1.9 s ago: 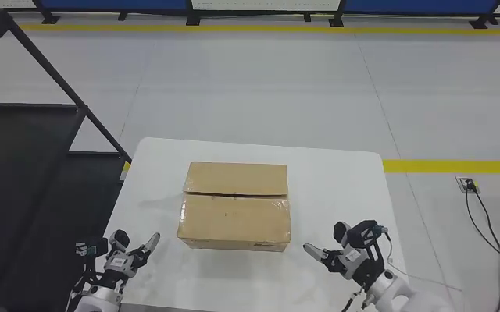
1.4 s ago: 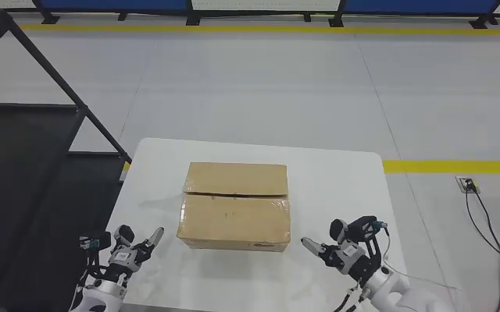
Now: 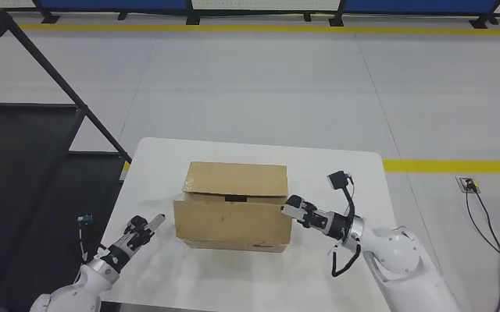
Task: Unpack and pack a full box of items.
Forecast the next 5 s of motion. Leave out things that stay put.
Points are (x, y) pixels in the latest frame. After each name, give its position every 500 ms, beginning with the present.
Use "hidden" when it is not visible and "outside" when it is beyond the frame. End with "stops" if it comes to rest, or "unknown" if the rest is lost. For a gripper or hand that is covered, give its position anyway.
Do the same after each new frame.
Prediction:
cardboard box: (235, 206) (235, 207) (235, 221) (235, 223) (235, 222) (236, 214) (236, 211) stops
robot's left gripper: (150, 221) (166, 227) (170, 241) (172, 242) (172, 243) (175, 245) (175, 246) (172, 244) (135, 229) (131, 228) (142, 226)
robot's right gripper: (289, 207) (290, 242) (294, 226) (292, 205) (281, 185) (275, 144) (270, 137) (258, 134) (255, 171) (249, 180) (236, 186)

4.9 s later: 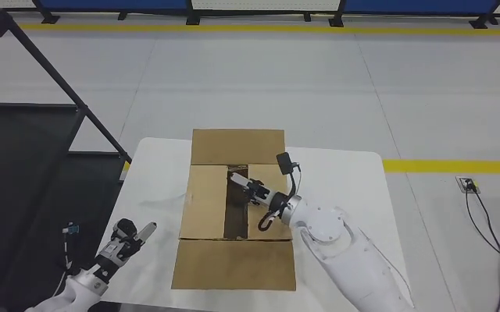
cardboard box: (236, 210) (235, 210) (234, 209) (232, 209) (230, 209) stops
robot's left gripper: (139, 226) (144, 229) (160, 236) (171, 233) (154, 223) (133, 226) (131, 230) (129, 227) (153, 234) (223, 223) (230, 223)
robot's right gripper: (243, 185) (222, 188) (207, 179) (184, 179) (182, 185) (195, 182) (207, 188) (209, 192) (239, 200) (293, 216) (301, 213)

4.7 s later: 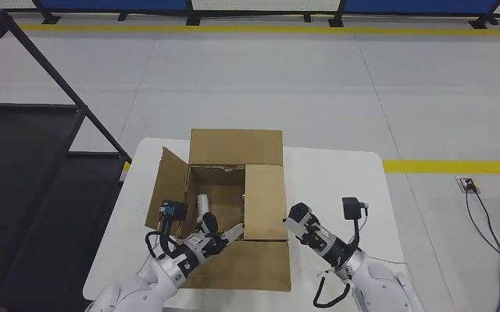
robot's left gripper: (224, 224) (241, 220) (258, 222) (281, 217) (312, 219) (324, 217) (262, 185) (161, 209) (151, 202) (115, 194) (115, 194)
robot's right gripper: (293, 216) (314, 215) (332, 221) (358, 223) (410, 241) (399, 234) (352, 214) (263, 207) (241, 213) (247, 206) (248, 210)

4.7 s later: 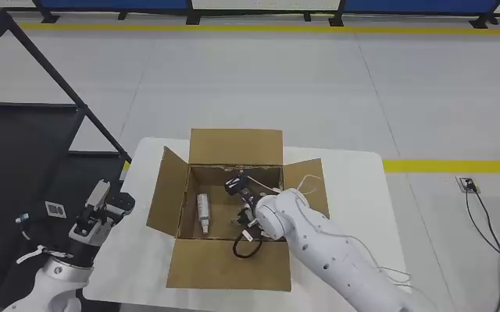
blue spray can: (249, 211) hidden hidden (339, 189) (359, 211) stops
robot's left gripper: (115, 194) (115, 194) (115, 194) (115, 194) (115, 194) (115, 194) (83, 191) (69, 198) stops
robot's right gripper: (250, 210) (247, 208) (258, 185) (369, 197) (368, 210) (367, 206) (320, 184) (243, 188) (248, 196) (246, 198) (232, 192)

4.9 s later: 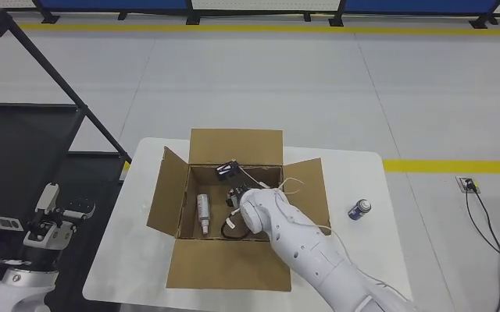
cylindrical metal coupling: (235, 195) (282, 213) (329, 231) (358, 242) hidden hidden (359, 237) stops
robot's left gripper: (69, 198) (69, 198) (69, 198) (69, 198) (69, 198) (74, 203) (81, 214) (80, 214) (79, 203) (62, 220) (61, 222)
robot's right gripper: (236, 194) (263, 191) (361, 240) (364, 237) (361, 235) (334, 204) (240, 189) (234, 190) (224, 189) (212, 196) (216, 197)

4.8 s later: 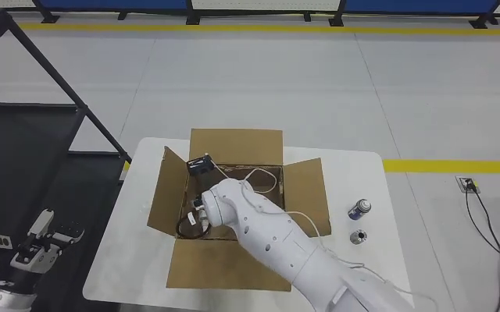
robot's left gripper: (61, 222) (61, 222) (61, 222) (91, 224) (138, 228) (166, 225) (173, 232) (169, 234) (156, 227) (153, 226) (139, 226)
robot's right gripper: (212, 196) (217, 204) (220, 216) (212, 212) (214, 208) (218, 206) (220, 210) (226, 219) (228, 216) (224, 211) (225, 212)

